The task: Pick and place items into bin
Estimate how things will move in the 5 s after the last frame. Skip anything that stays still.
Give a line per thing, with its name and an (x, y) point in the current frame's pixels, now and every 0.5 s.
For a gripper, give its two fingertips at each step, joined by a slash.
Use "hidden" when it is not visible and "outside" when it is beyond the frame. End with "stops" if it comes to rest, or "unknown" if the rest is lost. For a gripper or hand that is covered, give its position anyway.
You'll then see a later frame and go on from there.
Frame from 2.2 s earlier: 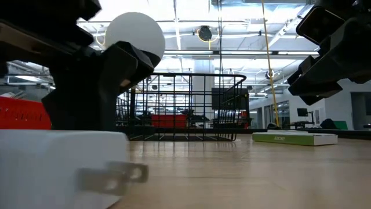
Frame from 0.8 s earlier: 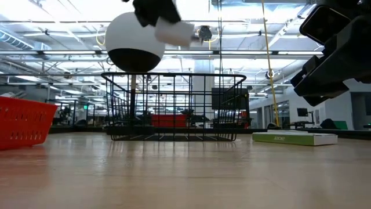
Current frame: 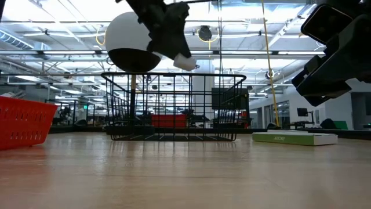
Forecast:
white plug charger: (185, 62) (185, 84) (184, 106) (184, 128) (187, 130) (190, 131) stops
left gripper: (181, 62)/(189, 57) (183, 80)/(191, 76) (185, 99)/(192, 95) (187, 117)/(194, 114) (170, 64)/(176, 62) (154, 12)/(157, 10) outside outside outside outside outside
right gripper: (298, 92)/(293, 82) (300, 90)/(294, 81) (302, 89)/(295, 80) (304, 87)/(296, 79) (300, 60)/(294, 56) (296, 34)/(292, 33) outside outside outside outside outside

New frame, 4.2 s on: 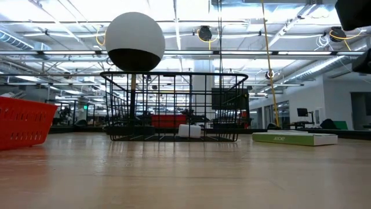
white plug charger: hidden hidden hidden (365, 142) (284, 59) (213, 22) (194, 45) (187, 70) (187, 96) (187, 123) (188, 129)
right gripper: outside outside outside (370, 142)/(361, 131) (287, 57)/(278, 63) (210, 21)/(212, 29) (189, 46)/(195, 47) (182, 71)/(191, 73) (185, 91)/(189, 89) (191, 110)/(186, 104) (224, 113)/(219, 107)

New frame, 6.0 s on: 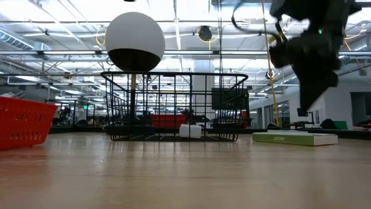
green and white Acer box: (295, 138) (303, 141) (312, 144) (320, 147) (308, 150) (307, 150) (307, 150) (306, 150) (299, 149) (288, 143) (289, 128)
left gripper: outside outside outside outside outside (196, 40)/(191, 42) (249, 108)/(243, 109) (270, 138)/(264, 139) (260, 153)/(253, 154) (253, 161)/(245, 162) (252, 162)/(243, 163)
right gripper: (305, 113)/(301, 109) (318, 122)/(314, 119) (331, 131)/(327, 129) (344, 140)/(340, 139) (323, 127)/(318, 124) (321, 117)/(315, 114) (334, 134)/(328, 132) (341, 145)/(334, 143) (321, 142)/(315, 140) (308, 125)/(302, 124) (310, 93)/(303, 91)

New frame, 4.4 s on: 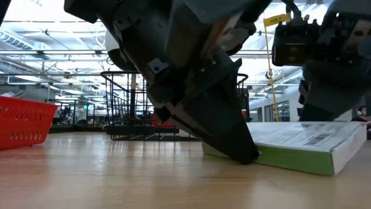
green and white Acer box: (288, 146) (289, 131) (289, 116) (299, 120) (316, 152) (319, 152) (324, 152) (330, 152) (328, 151) (316, 145) (312, 137)
left gripper: (253, 161)/(245, 161) (252, 162)/(244, 162) (251, 162)/(242, 163) (259, 158)/(251, 160) (280, 139)/(271, 142) (280, 139)/(272, 142) (278, 149)/(270, 151) (290, 139)/(282, 142) (304, 123)/(296, 128) (288, 137)/(278, 141) (285, 141)/(275, 145)
right gripper: (307, 132)/(301, 130) (309, 99)/(302, 98) (311, 67)/(304, 65) (302, 55)/(295, 54) (294, 111)/(289, 108) (314, 134)/(309, 131) (334, 135)/(329, 132) (356, 131)/(352, 128) (359, 132)/(354, 130) (330, 127)/(325, 124) (321, 110)/(315, 108)

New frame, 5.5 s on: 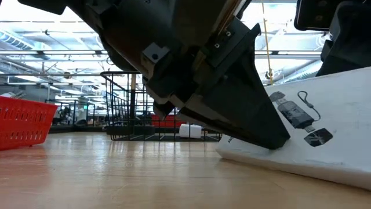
green and white Acer box: (310, 129) (330, 146) (341, 156) (339, 156) (336, 159) (324, 152) (316, 145) (313, 138) (313, 128) (310, 113) (299, 105)
left gripper: (286, 143)/(275, 147) (281, 150)/(271, 154) (284, 149)/(275, 152) (301, 134)/(291, 137) (292, 140)/(281, 144) (290, 137)/(279, 141) (289, 131)/(277, 136) (287, 123)/(274, 129) (284, 114)/(271, 121) (269, 107)/(256, 115) (267, 100)/(256, 107)
right gripper: (316, 91)/(310, 89) (323, 104)/(316, 100) (337, 119)/(329, 114) (361, 138)/(354, 134) (370, 139)/(370, 136) (352, 130)/(348, 127) (342, 116)/(336, 114) (322, 98)/(316, 95) (304, 78)/(298, 77) (282, 63)/(278, 62) (287, 52)/(281, 51)

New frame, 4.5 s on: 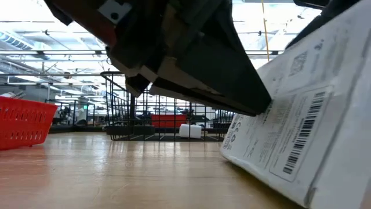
green and white Acer box: (310, 113) (299, 105) (298, 105) (298, 105) (299, 105) (303, 105) (306, 106) (306, 106) (306, 106) (306, 106) (299, 105)
left gripper: (269, 107)/(256, 115) (267, 100)/(256, 107) (242, 80)/(231, 87) (216, 60)/(206, 67) (201, 48)/(191, 55) outside outside outside outside outside outside
right gripper: (282, 63)/(278, 62) (287, 52)/(281, 51) (287, 52)/(281, 51) (287, 52)/(281, 51) (290, 51)/(283, 50) (296, 48)/(289, 48) (305, 41)/(294, 42) outside outside (307, 15)/(243, 34) (322, 67)/(247, 78)

